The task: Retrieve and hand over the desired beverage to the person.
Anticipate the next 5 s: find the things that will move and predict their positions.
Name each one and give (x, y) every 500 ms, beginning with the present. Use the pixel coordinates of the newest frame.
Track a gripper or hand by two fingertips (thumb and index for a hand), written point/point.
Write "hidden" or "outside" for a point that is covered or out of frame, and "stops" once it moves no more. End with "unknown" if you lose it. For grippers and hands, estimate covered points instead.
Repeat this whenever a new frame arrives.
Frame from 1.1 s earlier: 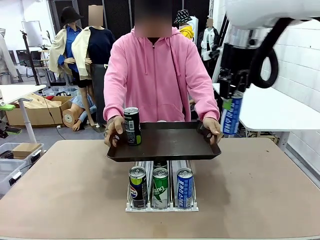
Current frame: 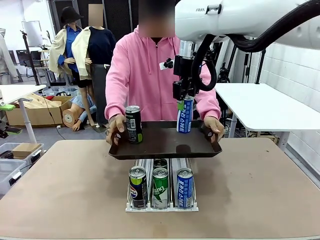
blue Pocari Sweat can: (185, 115) (182, 118) (182, 122) (181, 125) (181, 125) (181, 124) (181, 124) (180, 123) (179, 124) (179, 123) (186, 110)
black and lime soda can: (134, 125) (135, 124) (135, 124) (134, 124) (134, 124) (134, 124) (133, 123) (133, 123) (133, 123) (133, 123) (141, 109)
dark brown serving tray: (165, 140) (166, 139) (165, 140) (164, 140) (164, 140) (164, 139) (164, 139) (163, 138) (163, 139) (163, 138) (171, 125)
hand on the left: (122, 131)/(117, 144) (123, 130)/(118, 143) (122, 130)/(117, 143) (122, 130)/(116, 143) (122, 130)/(116, 143) (122, 130)/(116, 143) (121, 129)/(116, 142) (121, 129)/(116, 142) (121, 129)/(115, 142) (121, 129)/(115, 142) (128, 116)/(122, 128)
hand on the right: (218, 133)/(213, 142) (218, 133)/(214, 143) (218, 134)/(213, 143) (217, 134)/(212, 144) (217, 134)/(211, 143) (217, 133)/(211, 143) (216, 133)/(211, 142) (216, 132)/(211, 142) (215, 133)/(210, 142) (215, 133)/(210, 142) (219, 119)/(215, 127)
robot's right gripper: (190, 106)/(181, 109) (187, 110)/(178, 112) (186, 114)/(178, 117) (185, 117)/(177, 119) (186, 114)/(175, 117) (190, 100)/(176, 104) (194, 95)/(180, 99) (194, 95)/(180, 99) (194, 95)/(180, 99) (194, 94)/(179, 95) (221, 94)/(204, 88)

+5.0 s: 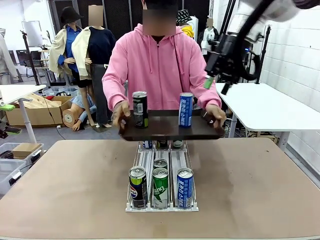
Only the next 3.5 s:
blue Pocari Sweat can: (186, 110) (207, 93) (228, 76) (236, 74) (243, 80) (250, 87) (252, 89) (253, 89)
black and lime soda can: (141, 109) (179, 94) (217, 79) (239, 79) (251, 84) (259, 91) (261, 94) (262, 94)
dark brown serving tray: (171, 125) (199, 106) (226, 87) (239, 84) (248, 89) (254, 95) (256, 98) (256, 98)
hand on the left: (128, 116)/(122, 128) (172, 101)/(170, 111) (216, 86)/(217, 95) (242, 82)/(244, 91) (256, 86)/(259, 94) (264, 92)/(267, 100) (264, 94)/(267, 102) (215, 114)/(215, 122)
hand on the right: (219, 119)/(215, 127) (228, 98)/(226, 105) (237, 77)/(237, 82) (237, 74)/(238, 79) (238, 80)/(240, 85) (240, 86)/(242, 91) outside outside
robot's right gripper: (221, 94)/(204, 88) (252, 105)/(238, 93) (271, 117)/(265, 99) (271, 123)/(271, 105) stops

